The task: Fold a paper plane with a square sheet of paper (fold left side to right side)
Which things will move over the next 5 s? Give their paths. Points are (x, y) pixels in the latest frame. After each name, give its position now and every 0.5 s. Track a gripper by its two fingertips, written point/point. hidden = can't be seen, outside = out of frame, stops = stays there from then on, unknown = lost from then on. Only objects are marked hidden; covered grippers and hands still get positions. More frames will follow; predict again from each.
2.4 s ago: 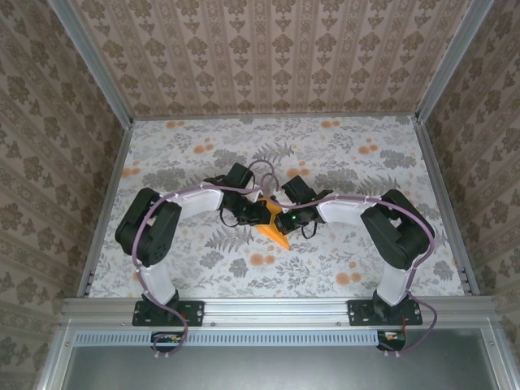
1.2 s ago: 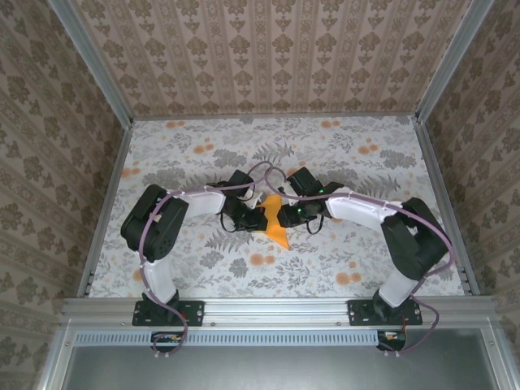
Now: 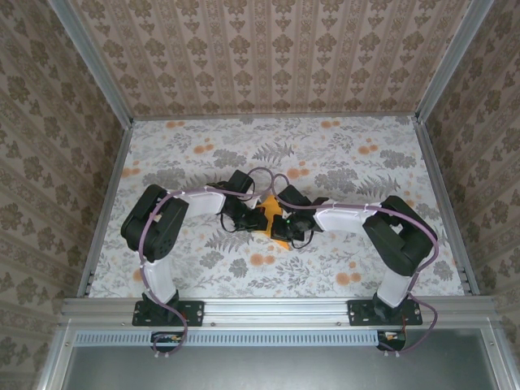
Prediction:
robot's left gripper: (266, 231)/(266, 231) (265, 231)/(265, 231) (265, 231)/(266, 231) (265, 231)/(265, 231) (265, 230)/(265, 230) (265, 230)/(266, 230) (272, 232)/(272, 232) (272, 238)/(272, 238) (266, 234)/(266, 234) (253, 226)/(253, 226) (239, 218)/(247, 216)
robot's right gripper: (274, 237)/(274, 238) (275, 239)/(275, 239) (282, 245)/(282, 245) (286, 248)/(286, 248) (288, 241)/(288, 241) (282, 243)/(282, 243) (282, 243)/(282, 243) (282, 243)/(282, 243) (283, 243)/(283, 243) (283, 243)/(283, 243) (279, 227)/(295, 226)

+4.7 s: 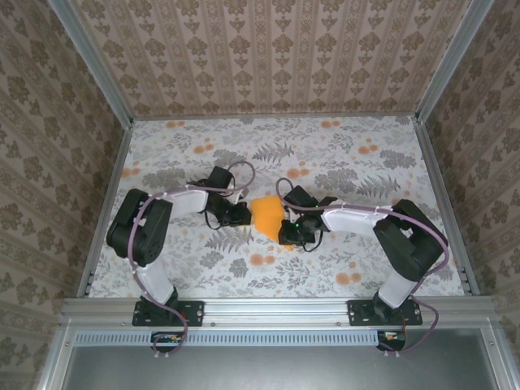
robot's left gripper: (248, 224)/(250, 224) (240, 225)/(250, 222) (255, 222)/(263, 218) (262, 217)/(266, 214) (264, 214)/(268, 211) (255, 210)/(264, 205) (253, 218)/(259, 215) (263, 221)/(270, 218) stops
robot's right gripper: (282, 243)/(286, 243) (279, 226)/(297, 223) (277, 236)/(293, 228) (272, 242)/(286, 233) (276, 239)/(286, 233) (280, 235)/(281, 235) (279, 237)/(279, 237) (279, 239)/(279, 239) (278, 241)/(279, 241) (275, 238)/(282, 236) (275, 226)/(281, 227)

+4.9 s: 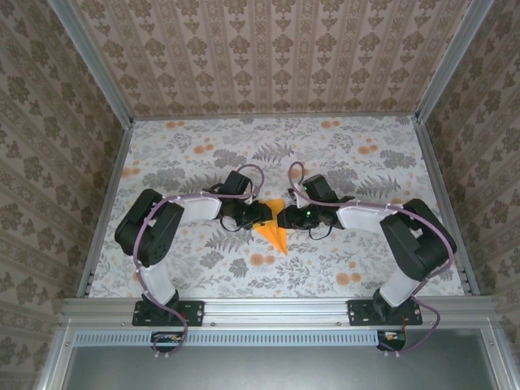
robot's left gripper: (263, 224)/(271, 220) (263, 224)/(271, 220) (263, 224)/(271, 220) (263, 224)/(271, 220) (263, 224)/(271, 220) (275, 207)/(277, 206) (276, 216)/(278, 215) (273, 219)/(274, 219) stops
robot's right gripper: (276, 223)/(283, 224) (275, 227)/(276, 227) (282, 229)/(282, 229) (283, 228)/(283, 228) (283, 228)/(283, 228) (283, 228)/(283, 228) (283, 228)/(283, 228) (282, 228)/(283, 228) (282, 221)/(286, 221) (276, 240)/(280, 240) (277, 243)/(281, 243)

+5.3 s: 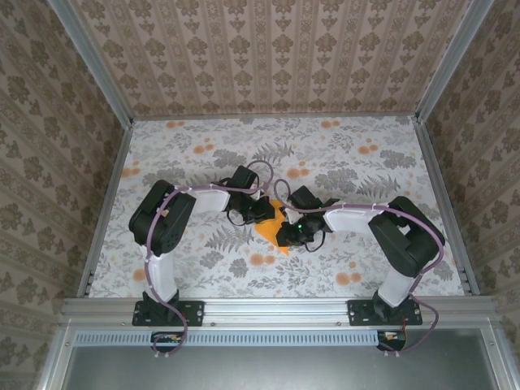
robot's left gripper: (272, 219)/(274, 219) (272, 220)/(274, 220) (272, 220)/(274, 220) (273, 220)/(274, 220) (272, 219)/(275, 218) (275, 227)/(275, 227) (276, 229)/(276, 229) (276, 227)/(276, 227) (266, 209)/(266, 209) (258, 196)/(258, 196) (246, 191)/(251, 189)
robot's right gripper: (278, 245)/(281, 245) (283, 253)/(285, 252) (290, 256)/(290, 256) (277, 236)/(277, 236) (280, 238)/(280, 238) (280, 238)/(281, 238) (280, 238)/(281, 238) (281, 238)/(281, 238) (281, 238)/(281, 238) (281, 238)/(281, 238) (276, 234)/(281, 234)

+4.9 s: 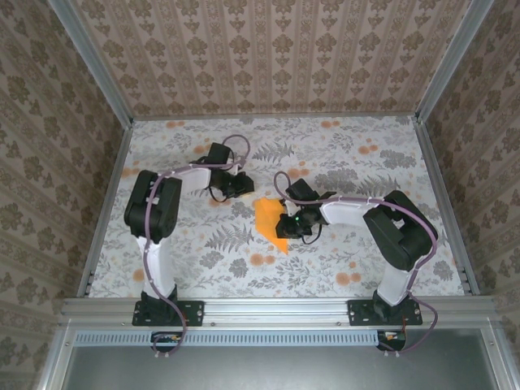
orange folded paper: (272, 222) (273, 222) (274, 222) (272, 203) (270, 180) (270, 172) (273, 174) hidden hidden (292, 215) (291, 215)
robot's left gripper: (250, 192)/(253, 191) (251, 202)/(259, 199) (267, 208)/(275, 205) (269, 184)/(269, 184) (264, 155)/(264, 154) (267, 154)/(267, 154) (265, 158)/(269, 156) (220, 166)/(235, 162) (192, 176)/(210, 169) (193, 179)/(211, 172) (213, 192)/(229, 184)
robot's right gripper: (278, 236)/(280, 236) (283, 203)/(299, 203) (292, 204)/(311, 204) (298, 201)/(314, 205) (279, 193)/(287, 199) (273, 182)/(275, 185) (278, 184)/(279, 185) (295, 194)/(297, 194) (304, 204)/(307, 201) (293, 225)/(300, 217) (286, 229)/(308, 217)

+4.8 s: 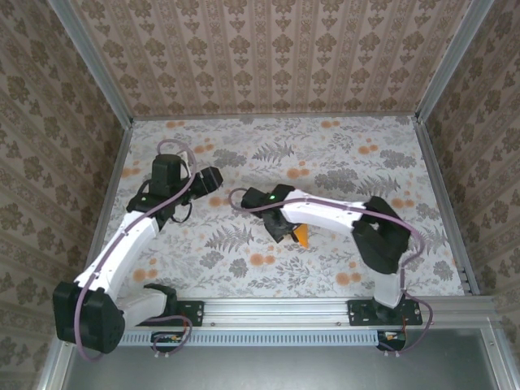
orange folded paper: (292, 215) (291, 215) (291, 215) (286, 216) (284, 223) (284, 226) stops
robot's left gripper: (202, 183)/(218, 176) (239, 202)/(254, 194) (268, 205)/(280, 199) (272, 200)/(272, 200) (269, 206)/(270, 206) (271, 209)/(271, 209) (266, 212)/(272, 211) (258, 203)/(272, 211) (275, 232)/(291, 246) (276, 239)/(291, 254) (275, 242)/(282, 250)
robot's right gripper: (283, 231)/(299, 218) (296, 215)/(323, 213) (303, 204)/(324, 211) (305, 205)/(321, 211) (294, 203)/(305, 207) (288, 207)/(293, 209) (293, 207)/(293, 207) (293, 214)/(294, 214) (296, 215)/(296, 215) (294, 209)/(294, 209) (294, 211)/(294, 211)

